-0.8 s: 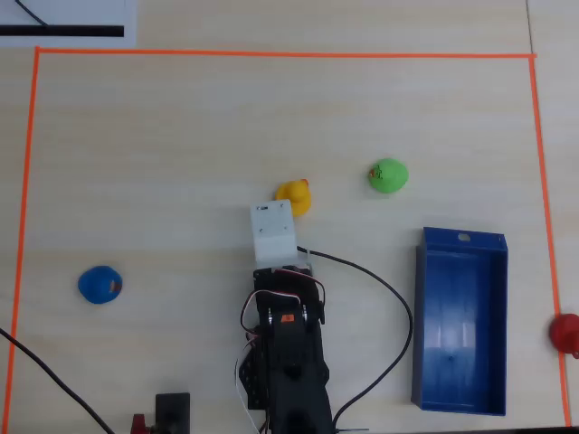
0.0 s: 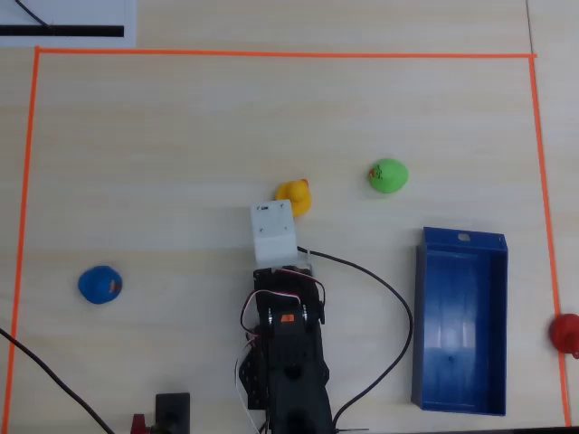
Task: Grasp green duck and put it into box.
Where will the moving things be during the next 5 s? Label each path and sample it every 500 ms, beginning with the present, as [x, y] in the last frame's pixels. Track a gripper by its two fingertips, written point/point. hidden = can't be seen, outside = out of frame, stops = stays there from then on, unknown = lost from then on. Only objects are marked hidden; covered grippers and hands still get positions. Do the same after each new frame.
gripper: [271, 272]/[278, 272] [271, 272]/[278, 272] [271, 272]/[280, 272] [273, 270]/[275, 270] [297, 176]/[303, 177] [384, 100]/[407, 119] [388, 151]/[415, 175] [393, 162]/[421, 185] [390, 172]/[418, 195] [390, 174]/[398, 180] [401, 159]/[406, 163]

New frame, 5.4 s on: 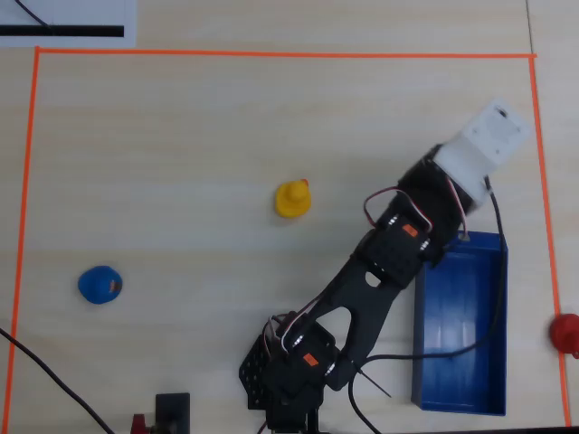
green rubber duck: hidden [470, 300] hidden hidden [439, 284] stops
gripper: [457, 152]/[461, 157] [475, 288]/[477, 294] [480, 288]/[482, 294] [482, 287]/[486, 293] [481, 287]/[491, 308] [371, 173]/[371, 173] [266, 264]/[266, 264] [271, 271]/[271, 271] stops

